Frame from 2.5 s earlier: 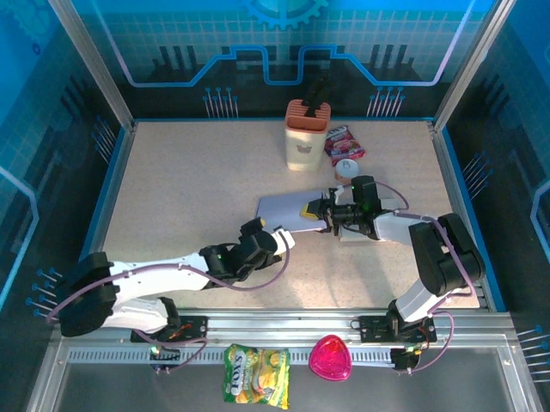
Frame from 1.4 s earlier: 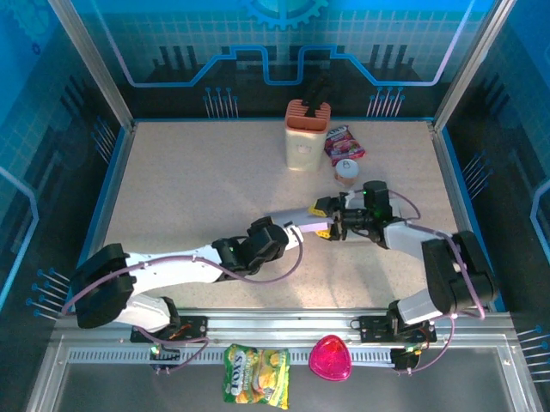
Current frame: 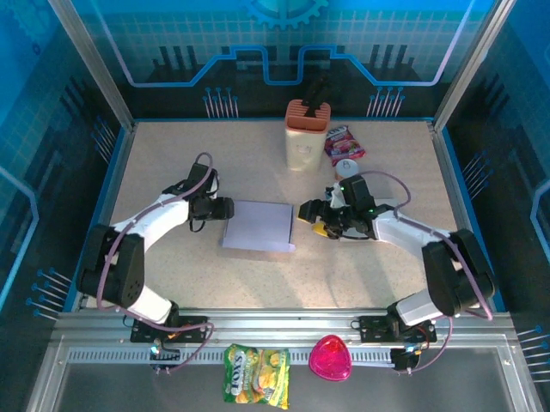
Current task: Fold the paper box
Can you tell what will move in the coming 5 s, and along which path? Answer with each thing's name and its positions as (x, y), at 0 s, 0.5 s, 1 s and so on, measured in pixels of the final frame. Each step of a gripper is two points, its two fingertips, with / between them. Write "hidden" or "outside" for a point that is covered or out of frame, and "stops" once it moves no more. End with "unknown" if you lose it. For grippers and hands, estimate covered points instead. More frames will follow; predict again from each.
lavender paper box: (259, 227) (257, 227) (263, 224) (261, 221) (260, 219) (268, 219) (285, 219) (290, 219) (293, 224) (290, 232) (288, 239)
robot's left gripper: (212, 212)/(229, 211) (224, 219)/(232, 217) (231, 220)/(233, 219) (228, 223)/(229, 223) (228, 224)/(229, 222) (247, 216)/(264, 225) (265, 228)/(279, 254) (265, 217)/(276, 242) (269, 221)/(274, 234) (270, 233)/(273, 243) (270, 246)/(275, 257)
robot's right gripper: (298, 217)/(313, 228) (288, 219)/(302, 229) (287, 219)/(301, 229) (280, 213)/(293, 222) (272, 204)/(278, 209) (285, 210)/(289, 216) (303, 210)/(304, 218) (307, 212)/(308, 220) (310, 217)/(311, 226) (321, 207)/(323, 228) (342, 220)/(349, 234)

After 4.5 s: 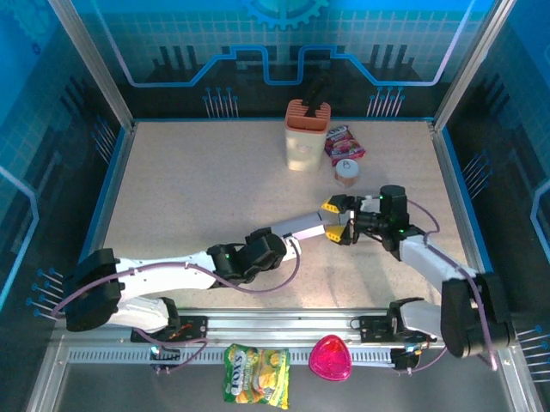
lavender paper box: (290, 232) (288, 239) (284, 237) (280, 236) (278, 237) (277, 233) (278, 228) stops
robot's left gripper: (270, 233)/(273, 243) (270, 246)/(275, 257) (268, 242)/(271, 249) (266, 238)/(270, 244) (260, 232)/(270, 246) (261, 231)/(267, 240) stops
robot's right gripper: (322, 207)/(324, 228) (342, 221)/(349, 235) (317, 238)/(330, 250) (296, 220)/(307, 231) (289, 219)/(297, 228) (289, 218)/(297, 226) (315, 181)/(324, 186) (301, 192)/(311, 190) (298, 202)/(307, 199) (302, 200)/(308, 198) (306, 199)/(310, 198)

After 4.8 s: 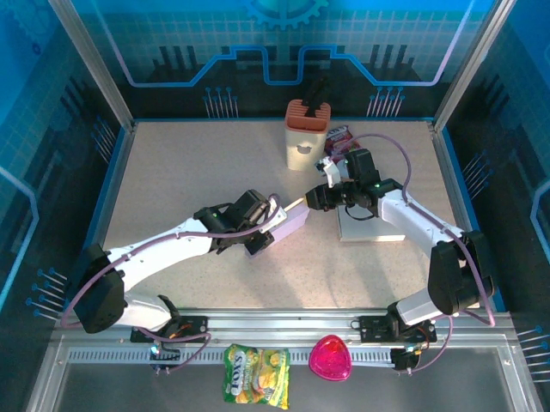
robot's right gripper: (304, 200)/(309, 198) (307, 199)/(310, 198) (307, 199)/(308, 199) (309, 202)/(310, 202) (314, 209)/(315, 209) (315, 210)/(316, 209) (317, 211)/(319, 211) (309, 205)/(316, 202) stops

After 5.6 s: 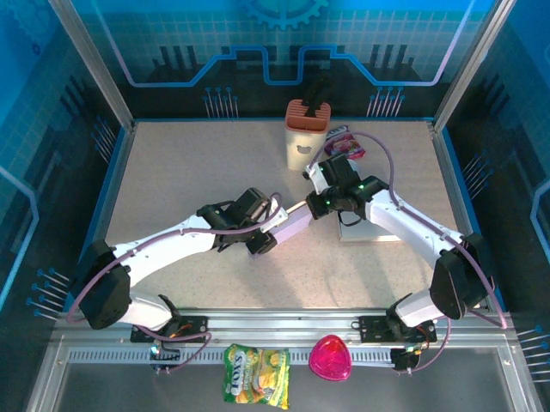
lavender paper box: (281, 227) (279, 226) (277, 221) stops
robot's left gripper: (262, 229)/(271, 241) (259, 227)/(266, 236) (247, 216)/(264, 232) (233, 219)/(248, 225) (233, 220)/(242, 222) (237, 220)/(239, 220) stops

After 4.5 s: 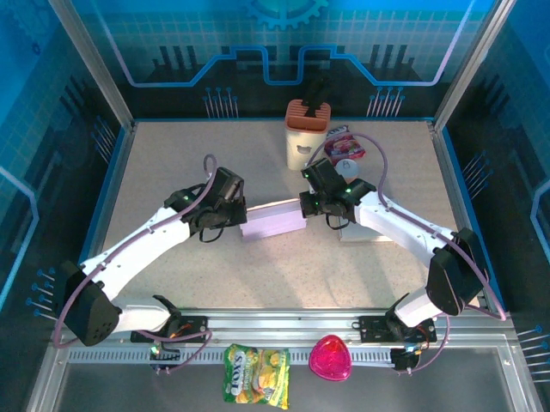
robot's left gripper: (239, 215)/(239, 215) (238, 217)/(239, 217) (238, 217)/(239, 217) (240, 219)/(240, 219) (239, 220)/(240, 220) (240, 219)/(240, 219) (240, 219)/(240, 219) (238, 220)/(241, 220) (224, 212)/(240, 208) (229, 217)/(241, 212) (235, 216)/(240, 213)
robot's right gripper: (308, 203)/(309, 203) (308, 203)/(308, 203) (306, 204)/(310, 203) (306, 211)/(322, 220) (300, 191)/(305, 209) (303, 191)/(306, 207) (306, 194)/(310, 214) (304, 198)/(306, 212) (302, 197)/(304, 208) stops

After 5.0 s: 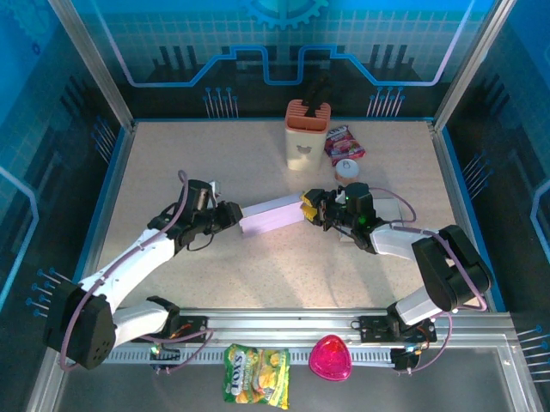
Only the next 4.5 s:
lavender paper box: (272, 215) (272, 215) (272, 215) (274, 217) (278, 244) stops
robot's left gripper: (235, 216)/(240, 214) (236, 216)/(240, 214) (237, 216)/(239, 215) (239, 220)/(242, 219) (235, 246)/(247, 245) (204, 225)/(224, 210) (166, 212)/(195, 203) (174, 202)/(204, 199) (174, 193)/(203, 190) (173, 191)/(203, 188)
robot's right gripper: (302, 198)/(303, 207) (302, 198)/(303, 207) (302, 199)/(303, 206) (304, 201)/(306, 210) (322, 221)/(332, 236) (358, 205)/(386, 210) (361, 212)/(391, 212) (359, 205)/(388, 203) (359, 195)/(389, 193) (359, 189)/(388, 187)

